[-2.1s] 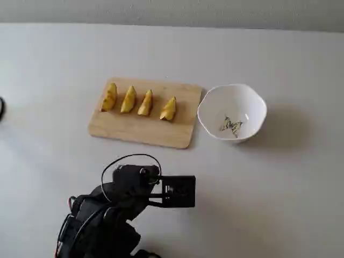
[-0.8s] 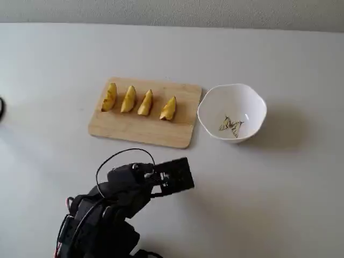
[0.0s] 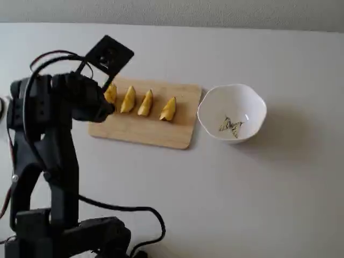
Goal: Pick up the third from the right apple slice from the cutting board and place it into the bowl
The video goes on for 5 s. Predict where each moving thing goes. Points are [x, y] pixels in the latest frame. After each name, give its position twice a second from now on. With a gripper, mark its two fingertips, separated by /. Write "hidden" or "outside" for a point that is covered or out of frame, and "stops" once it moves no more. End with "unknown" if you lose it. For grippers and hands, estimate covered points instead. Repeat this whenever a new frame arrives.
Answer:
yellow apple slice: [128, 100] [128, 100] [128, 100] [128, 100] [128, 100] [121, 91] [112, 80] [159, 68] [205, 79] [226, 105] [234, 115]
gripper: [111, 108]/[100, 99] [123, 96]/[111, 88] [133, 99]/[122, 91] [139, 103]/[128, 95] [139, 103]/[127, 95] [138, 107]/[134, 104] [119, 97]/[115, 94] [153, 63]/[149, 57] [232, 95]/[229, 89] [235, 108]/[225, 84] [223, 81]/[223, 78]

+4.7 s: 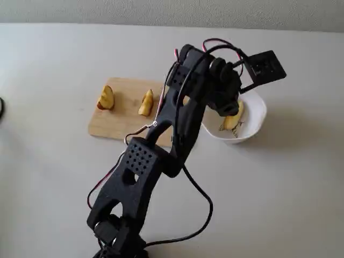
gripper: [233, 110]/[225, 87] [189, 49]/[189, 49] [44, 83]/[44, 83] [111, 138]/[111, 138] [143, 171]/[143, 171] [151, 176]/[151, 176] stops

